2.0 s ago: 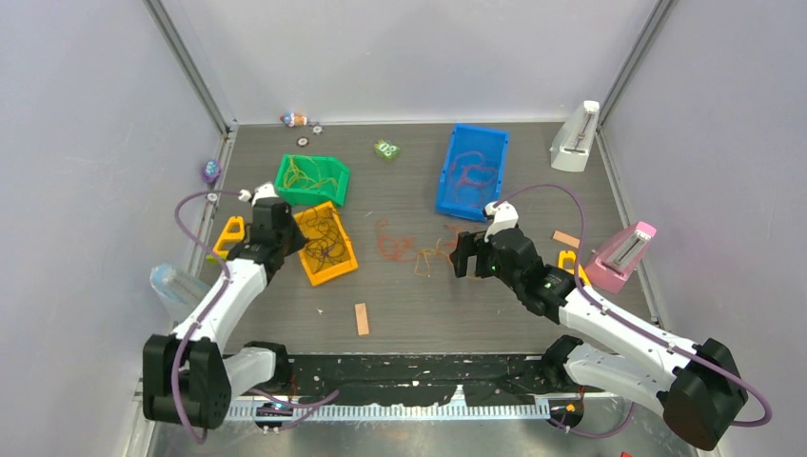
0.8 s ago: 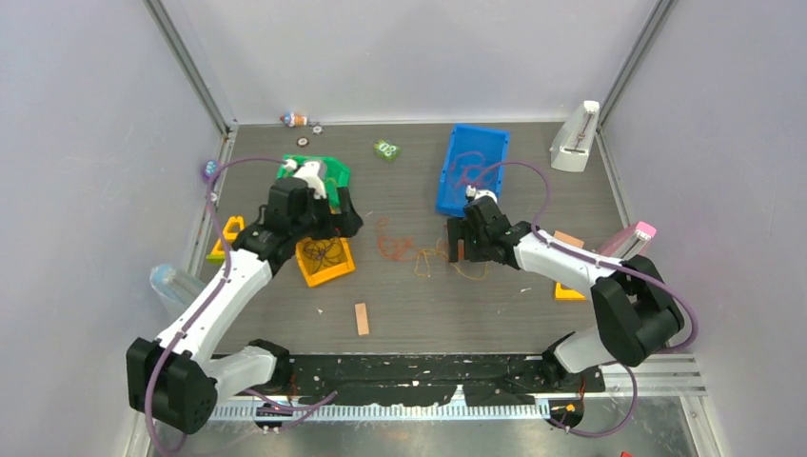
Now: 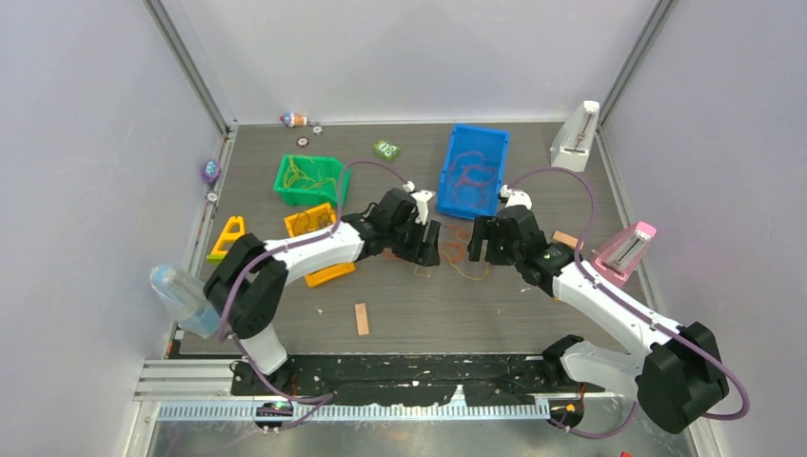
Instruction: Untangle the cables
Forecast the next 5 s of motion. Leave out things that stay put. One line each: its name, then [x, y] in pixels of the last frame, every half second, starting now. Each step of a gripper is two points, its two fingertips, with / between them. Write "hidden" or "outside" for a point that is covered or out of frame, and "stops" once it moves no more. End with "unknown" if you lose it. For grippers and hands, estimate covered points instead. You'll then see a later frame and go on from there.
yellow cable: [446, 260] [444, 251] [442, 241] [451, 248] [472, 246] [459, 203] [372, 139] [383, 120] [356, 140] [320, 156] [315, 152]
red-orange cable: [398, 245] [413, 247] [428, 250] [429, 246] [447, 226] [446, 189] [360, 210] [366, 220] stops
red-orange cable: [451, 246] [446, 260] [440, 273] [436, 272] [447, 271] [478, 272] [517, 293] [518, 296] [516, 292] [514, 286] [513, 285]
robot's left gripper: [420, 254]/[438, 260] [431, 256]/[431, 256] [442, 209]/[443, 210] [452, 199]/[453, 199] [466, 193]/[466, 194] [432, 153]/[432, 153] [360, 99]/[361, 99] [343, 55]/[343, 55] [324, 106]/[324, 106] [308, 137]/[309, 137] [311, 80]/[312, 80]
robot's right gripper: [469, 248]/[499, 249] [466, 249]/[500, 249] [449, 240]/[479, 232] [440, 240]/[461, 219] [429, 239]/[445, 221] [456, 223]/[456, 223] [505, 258]/[506, 258] [509, 261]/[510, 261] [504, 257]/[505, 258] [501, 251]/[502, 252] [499, 253]/[500, 253]

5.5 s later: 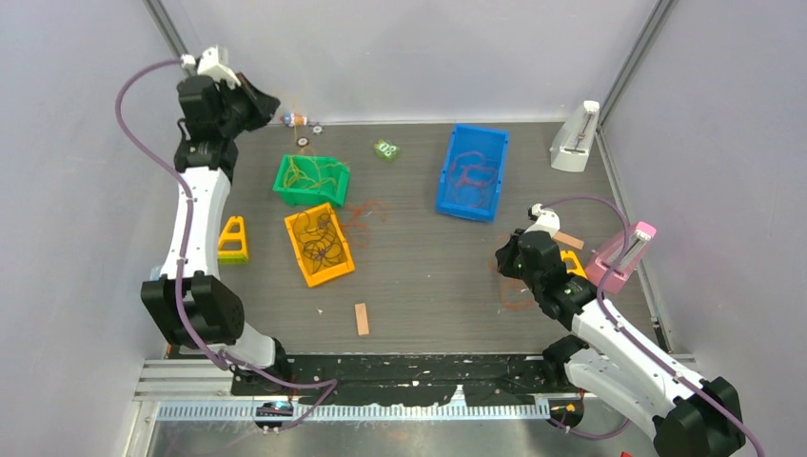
yellow cable: [306, 149] [310, 163] [314, 176] stops
red-orange cable: [366, 220] [366, 220] [366, 220] [366, 220] [366, 220] [366, 220] [366, 220] [365, 219] [364, 218] [382, 205] [453, 160]
red-orange cable: [512, 284] [512, 284] [512, 284] [502, 245] [484, 178] [475, 156] [473, 171] stops
robot's left gripper: [278, 99]/[279, 99] [283, 143]/[283, 142] [303, 173]/[303, 173] [299, 170]/[322, 160] [333, 169]/[364, 167] [338, 192]/[371, 187] [345, 202]/[378, 195] [346, 213]/[378, 201] [358, 217]/[368, 213] [378, 191]/[379, 191] [453, 141]/[454, 141]
robot's right gripper: [498, 253]/[499, 253] [496, 253]/[497, 253] [498, 251]/[498, 252] [479, 233]/[480, 233] [471, 139]/[472, 139] [463, 122]/[475, 127] [460, 132]/[488, 142] [471, 138]/[499, 147] [477, 146]/[505, 155] [494, 165]/[521, 173] [510, 169]/[539, 177]

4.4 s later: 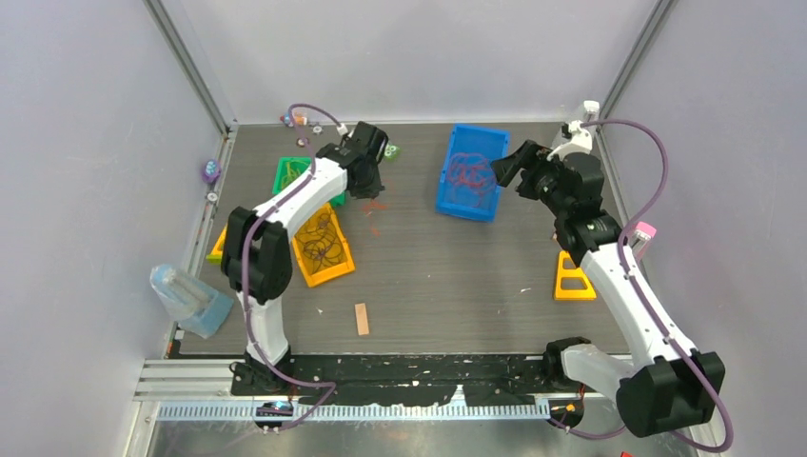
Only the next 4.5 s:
red-orange cable: [373, 211] [451, 158] [466, 179] stops
robot's left gripper: [373, 196]/[374, 196] [449, 143]/[450, 143] [454, 155]/[483, 153] [416, 144]/[449, 155] [335, 207]/[371, 215] [287, 243]/[325, 245] [268, 237]/[306, 235] [260, 227]/[297, 222] [267, 224]/[303, 224] [269, 223]/[305, 224]
robot's right gripper: [493, 163]/[521, 172] [508, 170]/[537, 178] [523, 171]/[559, 181] [520, 191]/[557, 195] [520, 219]/[556, 223] [519, 229]/[555, 234] [526, 227]/[563, 231] [525, 220]/[561, 222] [523, 214]/[558, 215] [523, 214]/[558, 215]

